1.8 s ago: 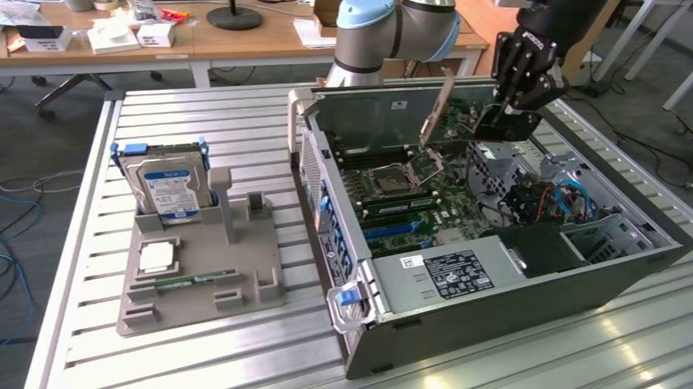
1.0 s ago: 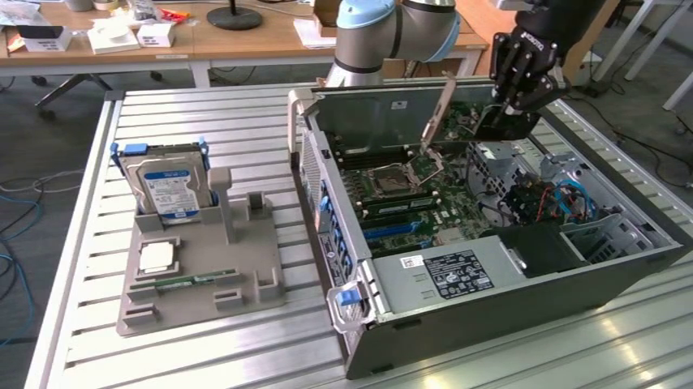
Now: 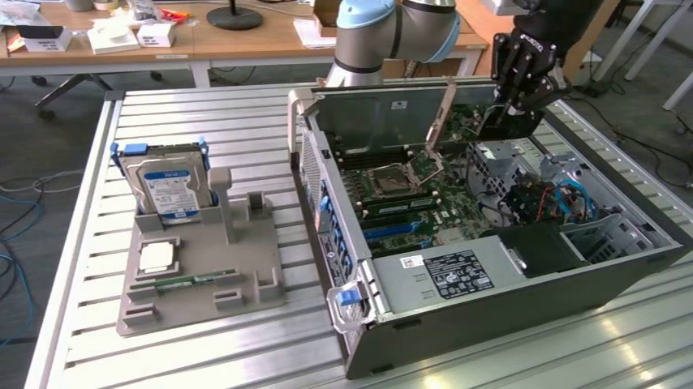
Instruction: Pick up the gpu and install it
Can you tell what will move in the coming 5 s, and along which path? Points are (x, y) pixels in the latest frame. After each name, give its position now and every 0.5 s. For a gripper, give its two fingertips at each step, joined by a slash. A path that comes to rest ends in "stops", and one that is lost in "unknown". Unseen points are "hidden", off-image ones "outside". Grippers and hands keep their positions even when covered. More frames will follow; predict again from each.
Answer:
graphics card with black fan: (485, 120) (482, 121) (478, 121) (475, 122) (469, 123) (463, 124) (458, 126) (456, 126) stops
black robot gripper: (497, 123)/(493, 115) (494, 124)/(489, 115) (490, 124)/(486, 116) (486, 125)/(482, 116) (482, 126)/(477, 118) (476, 128)/(471, 119) (471, 129)/(466, 120) (469, 130)/(465, 121) stops

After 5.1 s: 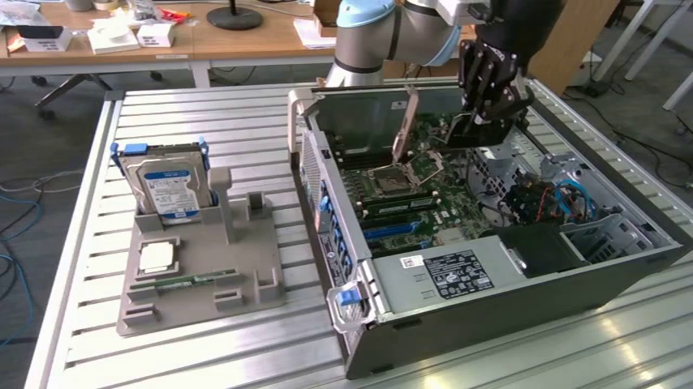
graphics card with black fan: (453, 130) (452, 132) (450, 136) (449, 140) (448, 143) (448, 144) (447, 144) stops
black robot gripper: (465, 133)/(460, 124) (465, 136)/(460, 127) (463, 140)/(459, 131) (462, 143)/(458, 135) (461, 146)/(457, 138) (461, 147)/(457, 138) (460, 147)/(456, 139) stops

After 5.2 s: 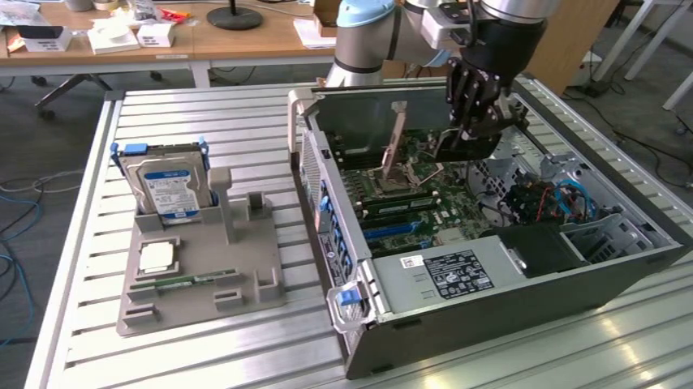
graphics card with black fan: (442, 145) (439, 145) (437, 145) (435, 146) (435, 146) (435, 147) (434, 149) (433, 153) (431, 157) (430, 161) (429, 164)
black robot gripper: (455, 148)/(450, 139) (452, 148)/(448, 139) (450, 148)/(446, 140) (448, 149)/(444, 140) (448, 149)/(444, 140) (447, 151)/(443, 142) (446, 153)/(443, 145) (444, 157)/(441, 149) (443, 161)/(440, 153) (441, 165)/(437, 157) (439, 169)/(436, 160)

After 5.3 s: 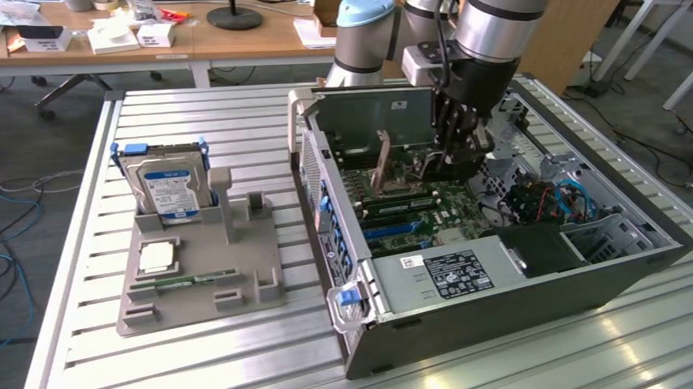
graphics card with black fan: (428, 166) (427, 169) (426, 172) (425, 175) (424, 177) (424, 178) (424, 179) stops
black robot gripper: (439, 171)/(435, 162) (438, 173)/(434, 165) (437, 176)/(433, 167) (436, 178)/(432, 170) (435, 180)/(432, 172) (435, 182)/(432, 173) (435, 183)/(432, 174) stops

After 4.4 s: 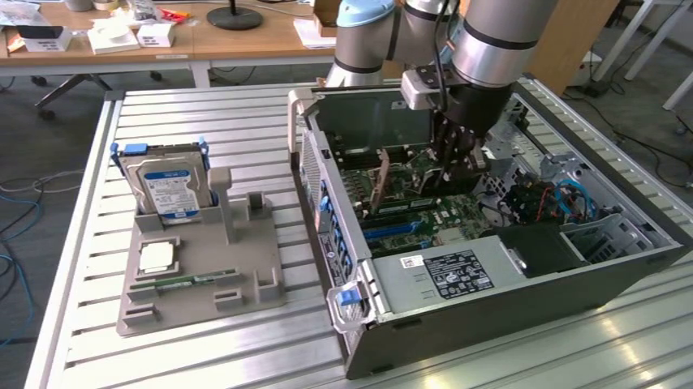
graphics card with black fan: (427, 183) (424, 184) (421, 185) (418, 186) (416, 187) (414, 189) (413, 192) (412, 194) stops
black robot gripper: (437, 186)/(434, 177) (435, 187)/(432, 178) (433, 188)/(429, 179) (430, 189)/(427, 180) (428, 190)/(424, 181) (426, 192)/(423, 183) (425, 195)/(422, 186) (424, 198)/(421, 189) stops

